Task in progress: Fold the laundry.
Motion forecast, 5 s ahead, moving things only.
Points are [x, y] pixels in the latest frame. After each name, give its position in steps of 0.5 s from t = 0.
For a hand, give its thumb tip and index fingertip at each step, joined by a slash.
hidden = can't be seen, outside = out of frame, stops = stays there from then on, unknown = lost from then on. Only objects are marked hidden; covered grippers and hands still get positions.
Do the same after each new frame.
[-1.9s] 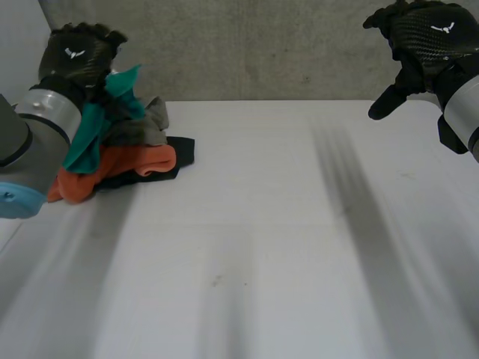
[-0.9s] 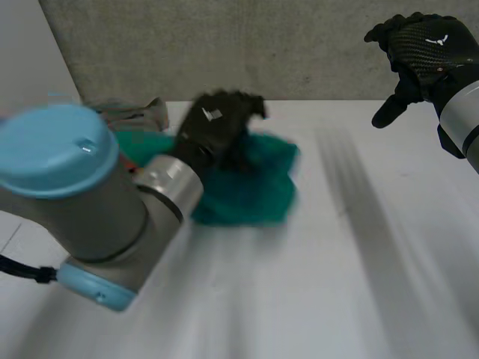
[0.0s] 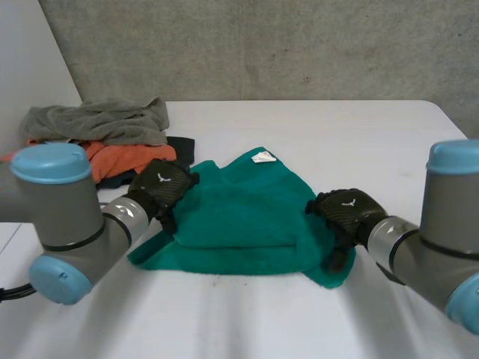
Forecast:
green towel: [247, 221] [253, 218] [284, 187] [277, 219] [281, 220] [282, 219] [275, 137] [261, 144] [260, 186] stops
left robot hand: [171, 230]/[197, 178] [192, 208]/[213, 173] [189, 148]/[201, 118] [184, 180]/[195, 147] [182, 188]/[194, 153] [184, 190]/[196, 156] [173, 123]/[185, 82] [175, 169]/[187, 136] [177, 216]/[207, 178] [180, 214]/[219, 183] [187, 216]/[220, 197]
right robot hand: [335, 269]/[308, 209] [341, 227]/[322, 191] [343, 112]/[323, 76] [362, 245]/[346, 199] [352, 278]/[342, 243] [382, 224]/[365, 193] [402, 117]/[387, 83] [392, 162]/[375, 126] [393, 226]/[372, 191] [400, 230]/[379, 193] [399, 232]/[378, 195]

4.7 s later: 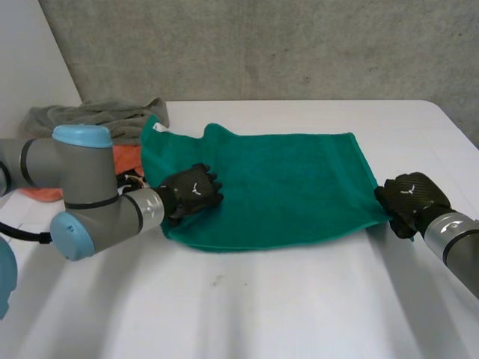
green towel: [262, 188] [262, 188] [262, 188] [262, 188] [280, 215] [287, 225] [282, 214] [281, 211] [281, 212] [285, 206] [288, 199]
left robot hand: [184, 218]/[221, 198] [188, 214]/[220, 196] [192, 210]/[219, 194] [193, 206]/[215, 191] [142, 252]/[159, 228] [120, 240]/[130, 212] [143, 182]/[148, 155] [156, 197]/[167, 163] [158, 227]/[173, 186] [160, 204]/[171, 172] [160, 177]/[168, 151]
right robot hand: [399, 233]/[378, 195] [399, 232]/[378, 195] [400, 231]/[379, 195] [402, 231]/[380, 194] [446, 256]/[425, 226] [447, 234]/[426, 209] [402, 176]/[384, 151] [393, 173]/[378, 148] [395, 182]/[379, 157] [393, 175]/[377, 149] [393, 167]/[378, 138]

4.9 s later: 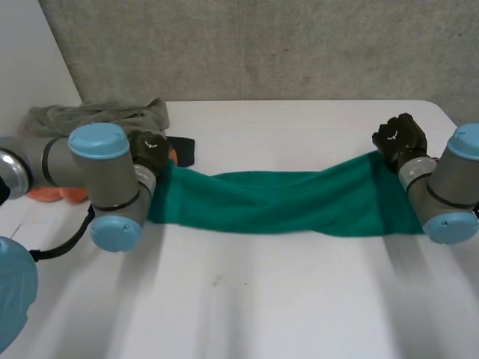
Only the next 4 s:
green towel: [288, 199] [286, 197] [285, 195] [301, 198] [322, 203] [337, 207] [341, 204] [345, 203] [347, 208]
left robot hand: [162, 176]/[169, 153] [156, 182]/[166, 147] [149, 187]/[162, 142] [143, 208]/[160, 154] [142, 227]/[163, 168] [178, 230]/[200, 180] [213, 231]/[232, 192] [187, 215]/[204, 172] [172, 233]/[196, 178]
right robot hand: [391, 166]/[376, 140] [402, 172]/[386, 133] [414, 178]/[396, 126] [446, 189]/[432, 147] [472, 190]/[461, 161] [459, 161]/[444, 131] [474, 183]/[457, 153] outside outside

